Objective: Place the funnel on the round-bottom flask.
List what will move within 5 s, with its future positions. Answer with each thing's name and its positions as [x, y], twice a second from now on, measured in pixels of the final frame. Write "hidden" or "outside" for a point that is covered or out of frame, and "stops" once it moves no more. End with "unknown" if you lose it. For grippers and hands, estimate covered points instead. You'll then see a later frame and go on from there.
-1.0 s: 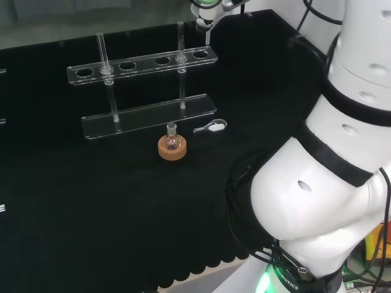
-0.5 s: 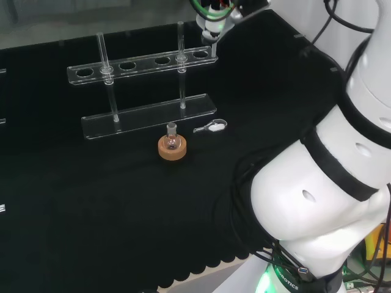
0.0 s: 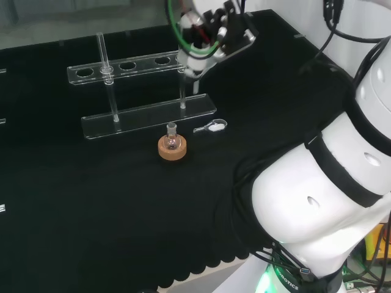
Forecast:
translucent plastic funnel: [195, 65] [179, 89] [173, 95] [172, 97] [172, 100] [174, 102] [175, 104] [173, 108] [171, 112] [173, 113] [174, 114]
robot's hand: [189, 63] [173, 86] [167, 94] [165, 96] [166, 97] [167, 100] [169, 102] [167, 108] [165, 111] [167, 111] [168, 113]

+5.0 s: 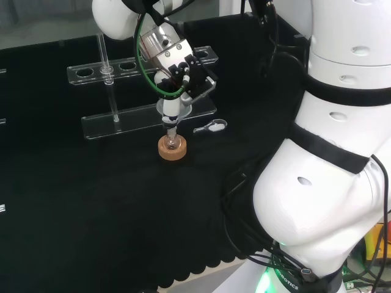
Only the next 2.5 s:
robot's hand: [168, 113] [168, 113] [166, 114] [163, 111] [159, 112] [158, 113]

